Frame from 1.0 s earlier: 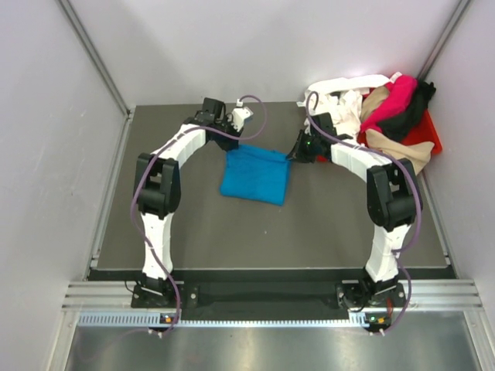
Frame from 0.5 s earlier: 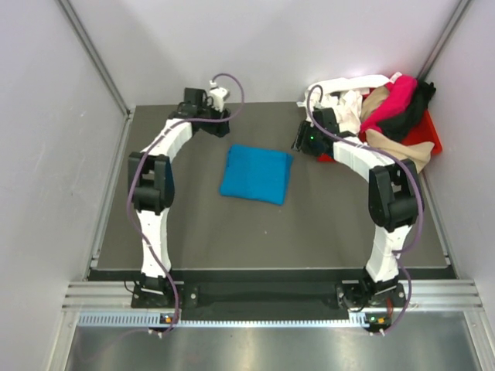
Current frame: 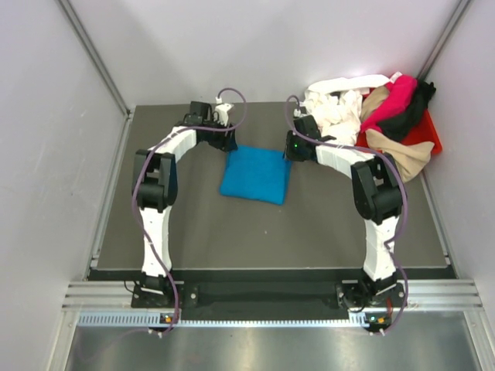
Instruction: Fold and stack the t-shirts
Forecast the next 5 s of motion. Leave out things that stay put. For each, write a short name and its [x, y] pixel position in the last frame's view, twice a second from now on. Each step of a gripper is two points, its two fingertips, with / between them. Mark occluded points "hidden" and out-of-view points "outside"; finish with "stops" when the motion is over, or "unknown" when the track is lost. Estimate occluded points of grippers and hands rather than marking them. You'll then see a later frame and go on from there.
folded blue t-shirt: [256, 174] [258, 173] [261, 171] [260, 171] [260, 171] [260, 171] [230, 157] [173, 131] [158, 126] [150, 124] [149, 124]
robot's left gripper: [227, 143]/[237, 148] [239, 146]/[239, 146] [235, 140]/[245, 143] [224, 144]/[241, 148] [233, 166]/[241, 166] [239, 167]/[239, 167] [208, 154]/[208, 154] [142, 130]/[142, 130] [131, 126]/[131, 126] [107, 123]/[128, 122] [119, 123]/[123, 124]
robot's right gripper: [283, 157]/[287, 158] [291, 155]/[291, 155] [291, 154]/[300, 156] [290, 161]/[305, 164] [291, 163]/[306, 166] [293, 155]/[308, 158] [298, 153]/[313, 157] [304, 149]/[321, 152] [305, 151]/[322, 153] [303, 148]/[321, 150] [303, 147]/[322, 149]

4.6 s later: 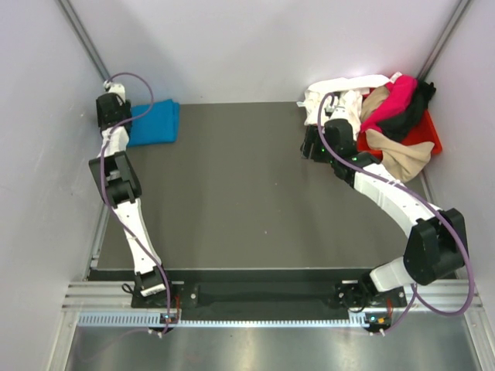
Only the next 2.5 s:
robot's left gripper: [105, 120]/[122, 119] [120, 127]/[125, 127] [144, 128]/[163, 133] [178, 184]/[199, 195] [171, 206]/[193, 216] [170, 204]/[192, 214]
robot's right gripper: [302, 148]/[321, 149] [303, 147]/[322, 149] [316, 156]/[339, 159] [326, 181]/[350, 184] [324, 191]/[348, 192] [325, 192]/[349, 192]

